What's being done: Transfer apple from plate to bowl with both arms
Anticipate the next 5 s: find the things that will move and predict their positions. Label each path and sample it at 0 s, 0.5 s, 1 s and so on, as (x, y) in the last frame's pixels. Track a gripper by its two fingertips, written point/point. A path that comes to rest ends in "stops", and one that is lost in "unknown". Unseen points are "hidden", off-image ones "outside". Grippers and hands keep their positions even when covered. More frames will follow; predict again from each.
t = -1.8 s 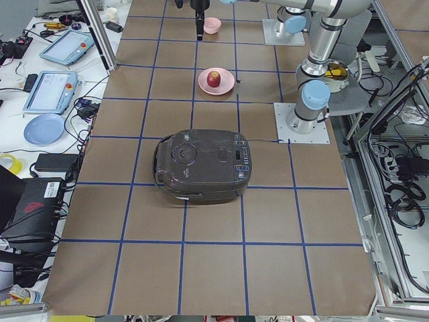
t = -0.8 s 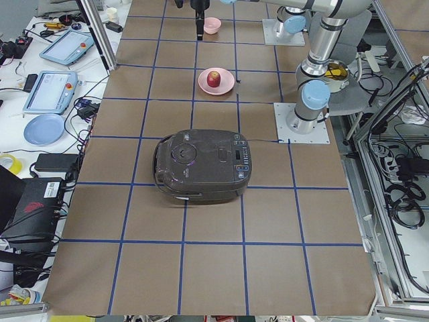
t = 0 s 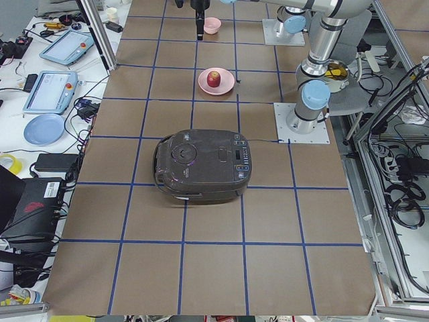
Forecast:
red apple: (214, 79) (214, 79) (214, 79) (214, 79) (214, 79) (214, 79) (214, 79) (214, 79) (213, 79) (207, 74) (203, 66)
left gripper: (200, 40)/(200, 36) (200, 40)/(200, 36) (201, 44)/(201, 39) (205, 53)/(204, 47) (209, 63)/(208, 55) (211, 72)/(210, 62) (213, 80)/(212, 70) (215, 85)/(213, 75) (215, 84)/(213, 76) (210, 79)/(208, 72) (206, 71)/(204, 63)

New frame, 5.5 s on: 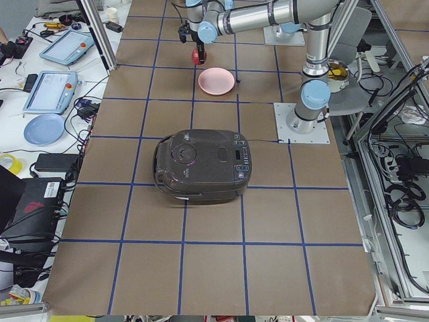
red apple: (198, 56) (199, 54) (199, 51) (201, 50) (204, 48) (207, 46) stops
left gripper: (202, 62)/(200, 54) (203, 59)/(199, 52) (204, 56)/(199, 49) (206, 53)/(201, 47) (209, 51)/(204, 46) (213, 49)/(207, 44) (214, 46)/(209, 40) (212, 41)/(208, 33) (210, 40)/(206, 31) (206, 42)/(204, 33) (202, 44)/(201, 35)
right gripper: (211, 27)/(211, 25) (211, 34)/(211, 31) (211, 40)/(211, 37) (210, 40)/(210, 36) (209, 34)/(209, 29) (209, 27)/(209, 22) (208, 24)/(208, 18) outside outside outside outside

